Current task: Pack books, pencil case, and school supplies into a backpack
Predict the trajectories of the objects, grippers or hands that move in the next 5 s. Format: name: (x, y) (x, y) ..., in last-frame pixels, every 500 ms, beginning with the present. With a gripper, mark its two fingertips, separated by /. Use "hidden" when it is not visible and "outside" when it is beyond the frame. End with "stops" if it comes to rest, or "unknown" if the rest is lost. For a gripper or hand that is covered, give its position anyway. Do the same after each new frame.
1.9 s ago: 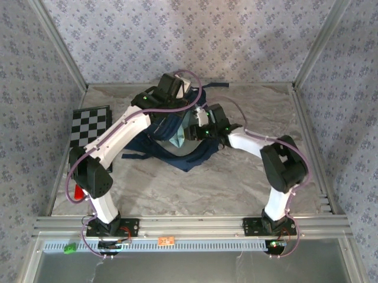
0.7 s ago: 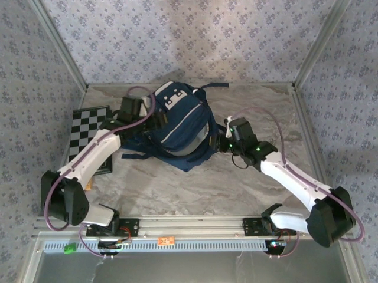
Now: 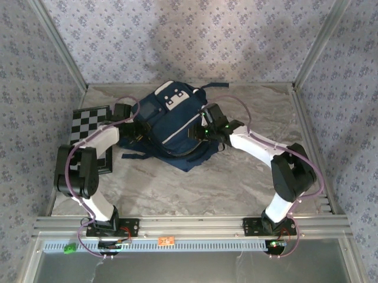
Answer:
navy blue backpack: (173, 126) (173, 125) (175, 126) (178, 127) stops
left gripper: (150, 128)/(148, 131) (151, 128)/(150, 131) (154, 130)/(153, 132) (158, 132)/(157, 134) (159, 133)/(158, 136) (159, 133)/(158, 136) (159, 132)/(158, 134) (159, 131)/(158, 133) (161, 133)/(160, 135) (161, 133)/(160, 136) (158, 130)/(157, 132)
right gripper: (188, 132)/(194, 134) (191, 133)/(196, 135) (194, 130)/(198, 132) (198, 125)/(200, 127) (167, 155)/(172, 157) (158, 152)/(161, 154) (159, 152)/(161, 154) (159, 152)/(161, 154) (164, 154)/(165, 156) (171, 156)/(172, 158) (177, 158)/(178, 160)

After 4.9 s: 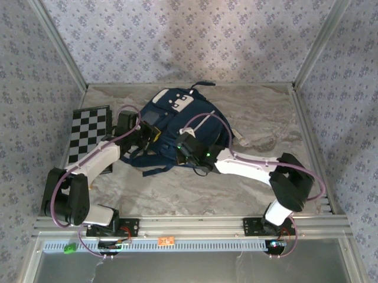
navy blue backpack: (180, 130) (173, 125) (171, 123) (170, 123) (169, 122) (170, 122) (170, 124) (169, 126) (168, 126) stops
left gripper: (160, 132)/(159, 134) (150, 120)/(149, 122) (148, 122)/(142, 130) (160, 134)/(155, 141) (162, 140)/(160, 144) (150, 132)/(149, 134) (145, 130)/(142, 135) (154, 139)/(149, 148) (161, 146)/(157, 155) (154, 143)/(151, 149) (147, 141)/(145, 144)
right gripper: (177, 158)/(178, 160) (178, 158)/(179, 160) (174, 156)/(175, 158) (175, 156)/(176, 158) (177, 157)/(178, 159) (186, 155)/(187, 157) (181, 154)/(183, 159) (171, 157)/(174, 163) (175, 159)/(177, 162) (182, 158)/(183, 161) (188, 157)/(189, 160)

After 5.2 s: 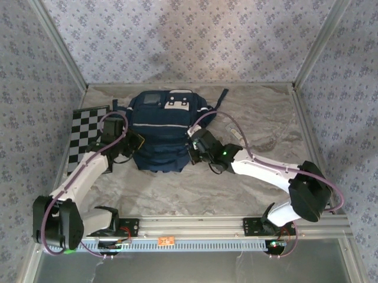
left gripper: (144, 140)/(143, 142) (142, 130)/(138, 139) (159, 141)/(155, 148) (156, 142)/(154, 146) (150, 142)/(149, 145) (150, 142)/(148, 145) (149, 142)/(148, 144) stops
right gripper: (190, 157)/(191, 159) (175, 161)/(177, 163) (175, 161)/(177, 163) (179, 158)/(181, 161) (188, 146)/(191, 149) (190, 138)/(194, 142) (185, 138)/(190, 141) (182, 139)/(186, 141) (186, 135)/(189, 137) (186, 126)/(191, 129) (174, 116)/(180, 118)

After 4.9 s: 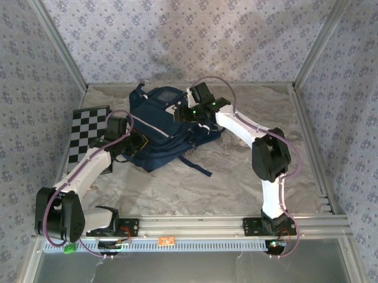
left gripper: (148, 140)/(146, 143) (145, 138)/(144, 141) (155, 139)/(154, 144) (164, 140)/(164, 146) (174, 140)/(173, 146) (180, 136)/(179, 141) (176, 139)/(175, 142) (171, 141)/(170, 145) (175, 137)/(174, 142) (177, 136)/(176, 139) (173, 137)/(172, 140)
right gripper: (174, 116)/(180, 117) (174, 120)/(178, 121) (173, 121)/(176, 123) stops

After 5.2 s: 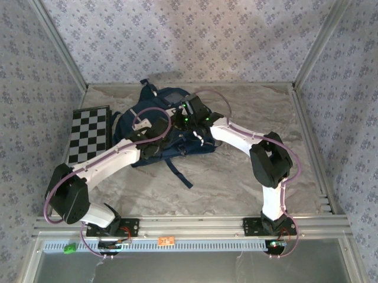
navy blue backpack: (163, 127) (163, 127) (163, 127) (163, 126) (165, 125) (167, 125) (166, 125) (166, 126) (168, 127) (172, 128) (173, 129)
left gripper: (171, 137)/(171, 140) (164, 141)/(164, 144) (162, 144)/(162, 147) (158, 147)/(157, 150) (167, 148)/(166, 151) (178, 148)/(178, 150) (178, 148)/(178, 151) (172, 149)/(172, 152) (167, 150)/(167, 153) (179, 150)/(178, 154) (176, 151)/(174, 155)
right gripper: (172, 123)/(174, 125) (170, 123)/(173, 124) (169, 123)/(173, 124) (170, 122)/(174, 124) (176, 114)/(181, 117) (181, 113)/(186, 117) (180, 124)/(187, 127) (182, 130)/(187, 134) (188, 126)/(192, 129) (194, 121)/(200, 125) (195, 126)/(200, 129)

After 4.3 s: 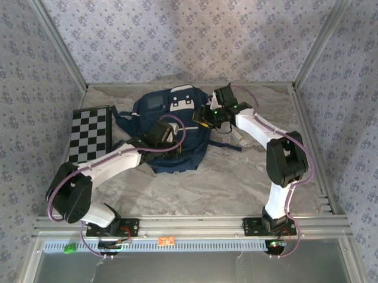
navy blue backpack: (172, 127) (173, 128) (173, 129) (174, 130) (174, 129) (175, 127) (175, 125) (175, 123) (176, 123) (178, 122) (179, 121)
left gripper: (181, 149)/(180, 153) (177, 151)/(176, 155) (173, 152)/(172, 156) (172, 153)/(170, 157) (179, 150)/(177, 154) (186, 146)/(184, 151) (191, 144)/(189, 149) (189, 144)/(187, 149) (181, 145)/(180, 149) (166, 147)/(165, 150) (177, 146)/(176, 149)
right gripper: (193, 119)/(200, 123) (194, 124)/(200, 128) (196, 130)/(199, 132) (197, 133)/(199, 136) (198, 131)/(200, 133) (199, 128)/(201, 131) (197, 125)/(200, 127) (195, 123)/(197, 126) (197, 123)/(199, 125) (201, 119)/(203, 121) (200, 119)/(203, 121)

